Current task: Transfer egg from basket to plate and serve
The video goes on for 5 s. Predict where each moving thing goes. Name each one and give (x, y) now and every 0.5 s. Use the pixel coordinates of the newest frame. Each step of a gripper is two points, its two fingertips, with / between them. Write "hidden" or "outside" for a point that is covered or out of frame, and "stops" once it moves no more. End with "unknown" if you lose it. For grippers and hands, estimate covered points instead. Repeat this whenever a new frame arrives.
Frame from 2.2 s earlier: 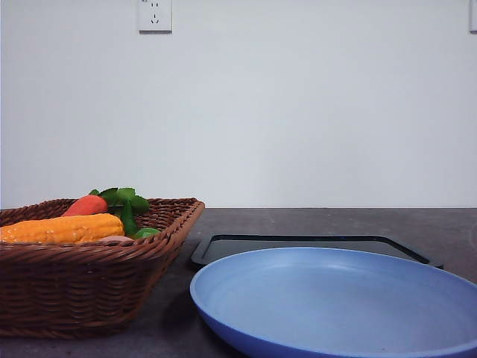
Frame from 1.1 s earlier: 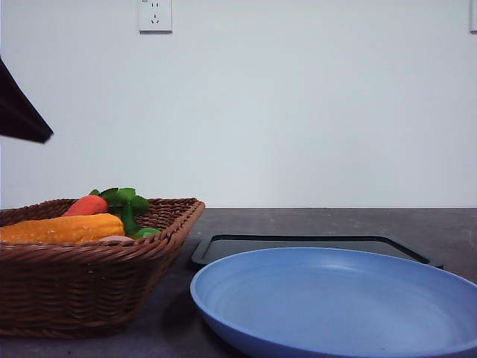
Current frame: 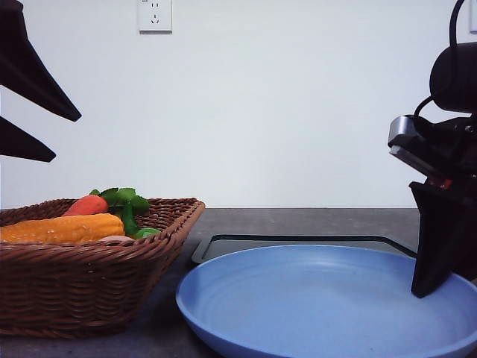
brown egg: (116, 257) (116, 257) (116, 257) (116, 257) hidden (149, 191) (257, 96) (302, 115) (291, 169) (261, 207) (252, 221)
blue plate: (331, 307) (399, 274) (425, 225) (426, 225) (426, 225) (417, 218) (388, 193) (375, 179) (374, 197) (355, 232) (323, 236)
robot's left gripper: (67, 146)/(84, 116) (74, 167)/(105, 123) (115, 233)/(157, 207) (117, 276)/(157, 257) (121, 289)/(138, 282) (134, 226)/(151, 218) (303, 83)/(320, 60) (325, 128)/(357, 115) (319, 174)/(366, 163) outside outside
robot's right gripper: (405, 290)/(405, 290) (470, 227)/(470, 227) outside outside outside outside (467, 164)/(467, 164) (465, 167)/(465, 167) (471, 172)/(471, 172) (441, 218)/(441, 218) (382, 230)/(382, 230)

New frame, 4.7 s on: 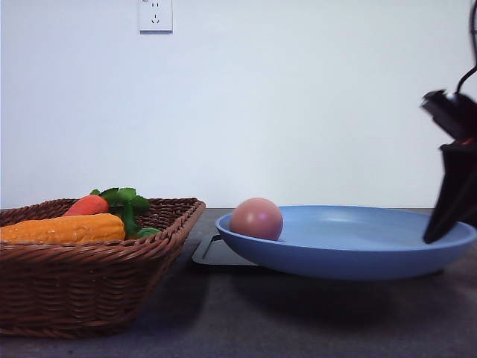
blue plate: (346, 242) (308, 232) (308, 240) stops
robot's left gripper: outside outside outside outside outside (35, 70)/(35, 70) outside outside outside outside outside
robot's right gripper: (421, 235)/(421, 235) (368, 233)/(368, 233) (359, 236)/(373, 247) (381, 210)/(396, 220) (399, 135)/(399, 135) (394, 128)/(394, 128) (400, 131)/(400, 131) (398, 126)/(398, 126) stops

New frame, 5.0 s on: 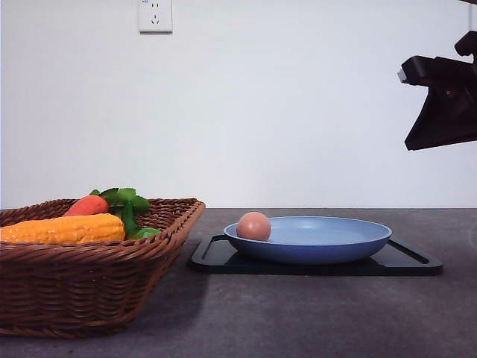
robot's right gripper: (398, 126)/(398, 126) (398, 126)/(398, 126) outside outside outside stops

